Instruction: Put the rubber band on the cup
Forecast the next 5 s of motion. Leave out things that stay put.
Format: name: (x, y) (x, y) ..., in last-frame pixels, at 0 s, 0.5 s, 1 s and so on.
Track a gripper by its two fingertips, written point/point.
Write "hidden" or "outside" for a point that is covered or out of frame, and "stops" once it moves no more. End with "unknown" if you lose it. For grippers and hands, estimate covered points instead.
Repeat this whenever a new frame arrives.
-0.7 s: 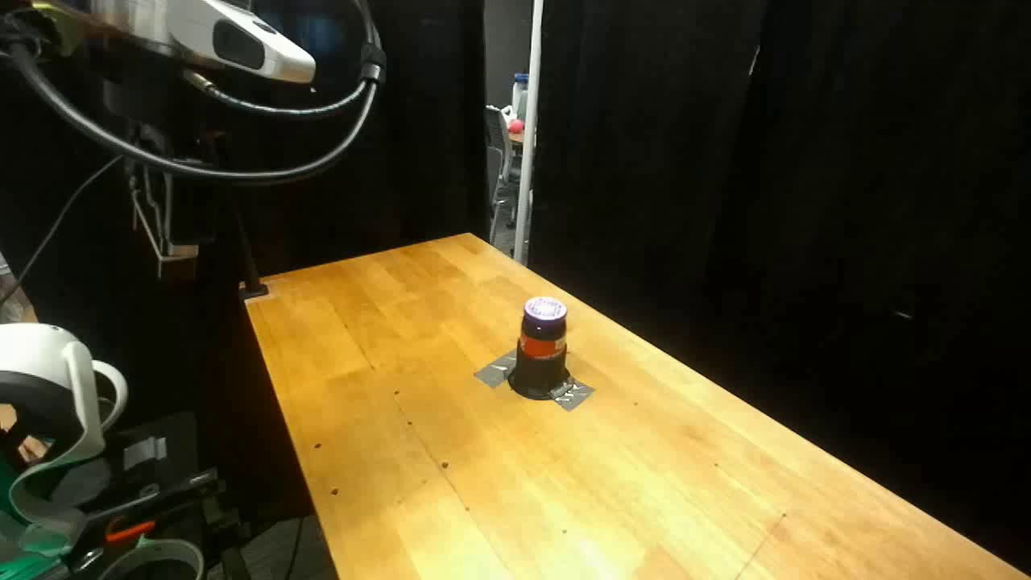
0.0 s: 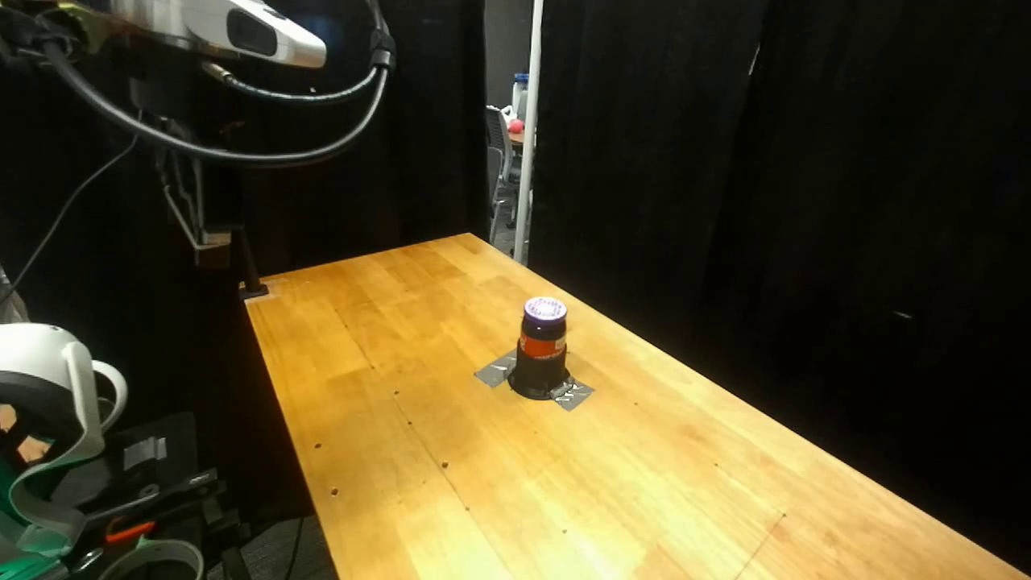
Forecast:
thin rubber band: (198, 227) (322, 234) (445, 240) (562, 249) (572, 280) (574, 298) (567, 314) (554, 321) (538, 325) (533, 330) (531, 332)
gripper: (218, 264)/(190, 226) (384, 211)/(356, 202) (506, 224)/(477, 213) (583, 278)/(550, 259) (585, 308)/(551, 285) (589, 323)/(554, 300) (577, 342)/(545, 315) (565, 345)/(535, 315) (544, 353)/(515, 322) (532, 368)/(504, 333) (523, 360)/(504, 337)

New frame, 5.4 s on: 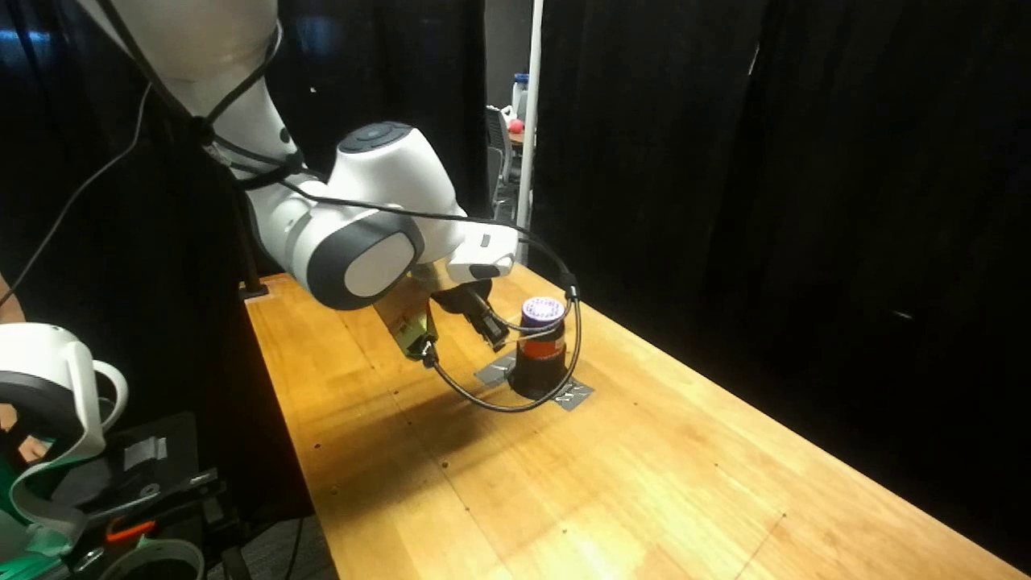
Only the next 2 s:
gripper: (497, 346)/(491, 339) (491, 321)/(488, 318) (496, 313)/(494, 311) (512, 308)/(510, 307) (523, 294)/(519, 292)

